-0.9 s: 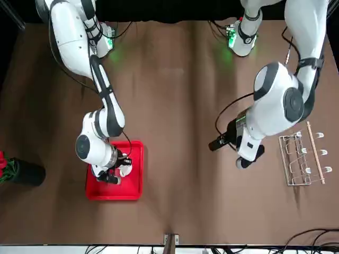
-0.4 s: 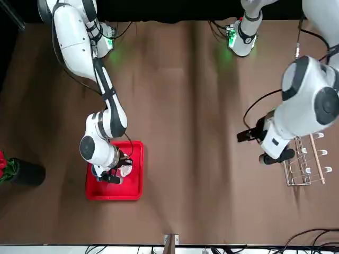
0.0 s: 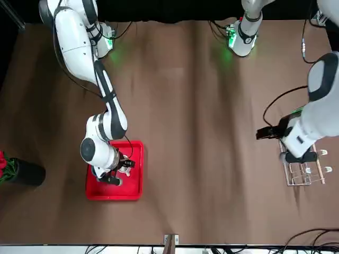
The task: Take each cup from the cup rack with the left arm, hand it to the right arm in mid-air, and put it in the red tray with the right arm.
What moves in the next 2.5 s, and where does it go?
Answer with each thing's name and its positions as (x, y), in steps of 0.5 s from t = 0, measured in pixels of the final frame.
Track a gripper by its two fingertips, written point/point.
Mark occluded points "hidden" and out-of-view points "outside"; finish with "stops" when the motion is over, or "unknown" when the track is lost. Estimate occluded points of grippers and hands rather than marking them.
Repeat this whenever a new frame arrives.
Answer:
left gripper: (133, 167)/(133, 161) (133, 175)/(134, 169) (127, 182)/(129, 176) (92, 161)/(93, 155) (51, 127)/(51, 121) (46, 115)/(47, 109)
right gripper: (257, 132)/(257, 139) (273, 126)/(274, 133) (278, 114)/(279, 122) (275, 109)/(276, 116) stops

